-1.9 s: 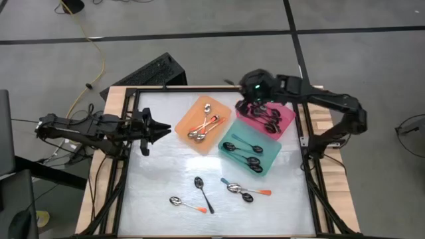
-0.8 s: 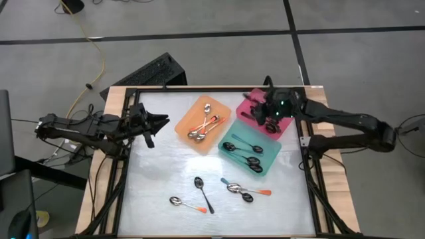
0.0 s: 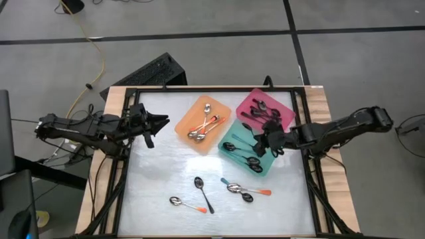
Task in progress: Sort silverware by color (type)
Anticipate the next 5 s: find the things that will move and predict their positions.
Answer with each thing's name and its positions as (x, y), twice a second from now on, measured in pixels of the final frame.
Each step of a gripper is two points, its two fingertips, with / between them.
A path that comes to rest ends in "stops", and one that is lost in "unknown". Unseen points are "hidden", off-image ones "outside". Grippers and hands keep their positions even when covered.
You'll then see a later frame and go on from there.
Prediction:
black spoon with teal handle: (253, 135) (250, 145) (248, 151) (244, 151) stops
robot's left gripper: (169, 117)/(170, 120) (169, 118)/(170, 120) (169, 118)/(170, 121) (169, 121)/(170, 123) (171, 138)/(171, 141) (164, 158)/(163, 161) (167, 151)/(166, 154) (167, 149)/(166, 152) (167, 144)/(167, 148) (168, 138)/(168, 141) (167, 137)/(168, 140)
robot's right gripper: (253, 138)/(253, 138) (249, 149)/(249, 149) (248, 151)/(248, 151) (246, 149)/(249, 147) (246, 147)/(247, 143) (246, 181)/(247, 177) (242, 197)/(243, 192) (249, 200)/(249, 194) (252, 197)/(253, 191) (255, 193)/(256, 185) (252, 193)/(253, 185)

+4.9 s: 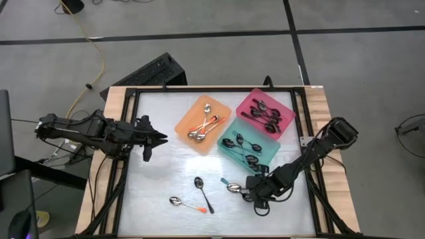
silver spoon with orange handle: (248, 190) (248, 190) (247, 190) (242, 185) (230, 173) (221, 139) (215, 126) (209, 121) (206, 117) stops
robot's left gripper: (167, 138)/(168, 141) (170, 139)/(170, 142) (170, 140)/(171, 143) (171, 139)/(171, 142) (171, 140)/(171, 143) (171, 139)/(171, 141) (170, 134)/(171, 137) (169, 128)/(170, 130) (167, 125)/(169, 127) stops
robot's right gripper: (252, 193)/(253, 185) (253, 192)/(254, 186) (254, 193)/(254, 193) (250, 194)/(250, 194) (236, 179)/(236, 178) (226, 141)/(226, 141) (225, 113)/(225, 112) (209, 111)/(209, 111) (206, 120)/(206, 120) (209, 119)/(209, 119) (212, 118)/(211, 118)

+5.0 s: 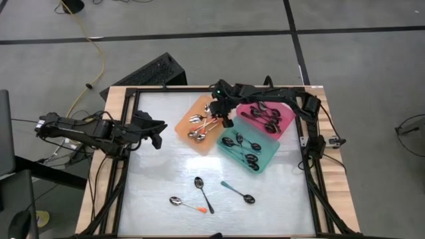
silver spoon with orange handle: (209, 117) (209, 117) (209, 117) (210, 118) (209, 119) (206, 124) stops
robot's left gripper: (165, 123)/(167, 125) (165, 122)/(167, 125) (164, 121)/(166, 124) (164, 121)/(166, 123) (164, 121)/(166, 123) (164, 121)/(166, 124) (166, 125)/(168, 127) (167, 128)/(169, 131) (171, 140)/(172, 144) (184, 159)/(182, 168) (198, 169)/(198, 177)
robot's right gripper: (212, 118)/(211, 118) (211, 118)/(211, 118) (211, 118)/(211, 118) (213, 120)/(213, 119) (211, 120)/(211, 118) (210, 118)/(210, 116) (200, 99)/(199, 97) (214, 121)/(214, 119) (233, 180)/(232, 177) (232, 207)/(232, 204) (244, 217)/(244, 213)

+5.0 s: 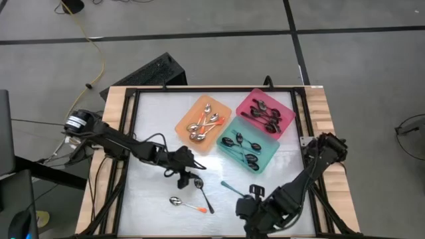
all-black spoon: (204, 194) (204, 194) (205, 199) (211, 183) (215, 162) (213, 155) (214, 153) (214, 153) (221, 141) (229, 126) (260, 114)
robot's left gripper: (198, 169)/(198, 177) (197, 177)/(199, 185) (196, 183)/(196, 183) (202, 170)/(202, 170) (200, 152)/(200, 152) (197, 143)/(197, 143) (199, 142)/(199, 142) (200, 144)/(200, 144) (200, 145)/(200, 145) (189, 131)/(192, 135) (185, 124)/(189, 128)
robot's right gripper: (244, 217)/(244, 213) (249, 224)/(249, 221) (246, 221)/(247, 218) (237, 205)/(237, 202) (233, 180)/(234, 176) (215, 164)/(217, 153) (207, 159)/(210, 148) (212, 156)/(214, 150) (214, 153)/(214, 153) (232, 129)/(232, 129) (260, 116)/(260, 116)

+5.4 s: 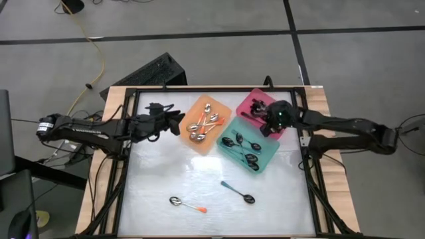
robot's left gripper: (181, 112)/(185, 114) (180, 109)/(184, 111) (180, 111)/(184, 113) (187, 123)/(189, 128) (186, 116)/(187, 122) (177, 127)/(176, 133) (173, 141)/(170, 148) (172, 142)/(170, 149) (171, 139)/(169, 146) (171, 134)/(170, 142) (171, 129)/(171, 136)
robot's right gripper: (261, 118)/(261, 118) (261, 115)/(261, 114) (258, 115)/(260, 113) (256, 102)/(258, 100) (247, 126)/(249, 123) (236, 167)/(237, 163) (217, 192)/(218, 187) (225, 201)/(226, 196) (233, 199)/(235, 194) (238, 194)/(240, 188) (236, 199)/(239, 189)

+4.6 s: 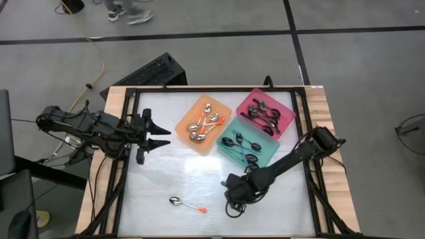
black spoon with teal handle: (239, 193) (239, 193) (239, 193) (239, 192) (240, 190) (238, 187) (236, 183) (233, 180) (238, 167) (244, 154) (245, 150)
robot's left gripper: (171, 134)/(171, 141) (171, 127)/(171, 135) (170, 126)/(171, 133) (170, 122)/(171, 129) (169, 122)/(171, 129) (169, 122)/(171, 129) (169, 123)/(170, 130) (169, 125)/(171, 131) (166, 116)/(169, 122) (164, 108)/(168, 114) (163, 99)/(168, 104)
robot's right gripper: (238, 195)/(241, 188) (234, 199)/(237, 189) (236, 197)/(239, 188) (235, 193)/(239, 184) (238, 191)/(241, 185) (239, 189)/(239, 188) (234, 190)/(234, 189) (227, 180)/(227, 180) (233, 160)/(233, 160) (239, 153)/(239, 153) (244, 145)/(245, 144)

